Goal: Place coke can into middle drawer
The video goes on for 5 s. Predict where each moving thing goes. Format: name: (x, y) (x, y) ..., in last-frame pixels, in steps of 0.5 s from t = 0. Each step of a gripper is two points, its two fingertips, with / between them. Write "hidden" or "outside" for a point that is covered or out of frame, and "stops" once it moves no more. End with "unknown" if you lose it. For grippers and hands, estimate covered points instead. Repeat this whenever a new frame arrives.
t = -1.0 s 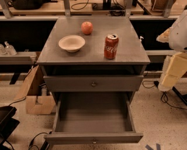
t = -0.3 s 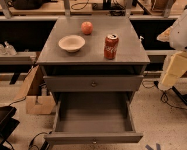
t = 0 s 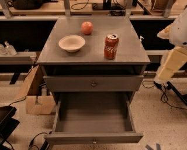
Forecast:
red coke can: (111, 47) (111, 47) (111, 47) (111, 47) (111, 47) (111, 47) (111, 47) (111, 47) (110, 47) (109, 47) (107, 46)
robot gripper: (157, 81)/(158, 35) (150, 68)/(158, 32) (139, 59)/(154, 29) (130, 54)/(149, 25) (126, 51)/(146, 21) (118, 50)/(137, 26) (110, 48)/(128, 30) (105, 47)/(120, 34) (104, 45)/(112, 36) (103, 45)/(111, 36) (101, 43)/(109, 35)

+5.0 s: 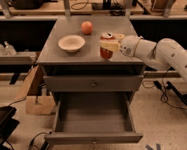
red coke can: (107, 46) (106, 52) (104, 58) (101, 65) (87, 81) (77, 97) (71, 108) (71, 111) (74, 111) (76, 112) (76, 112)
robot gripper: (101, 43)/(109, 35) (98, 50)/(107, 39) (96, 57)/(105, 45) (93, 64)/(103, 52) (80, 82)/(88, 70) (71, 99)/(78, 88) (65, 111)/(71, 100) (65, 113)/(71, 103) (69, 112)/(74, 103) (72, 114)/(77, 105) (72, 113)/(77, 104)

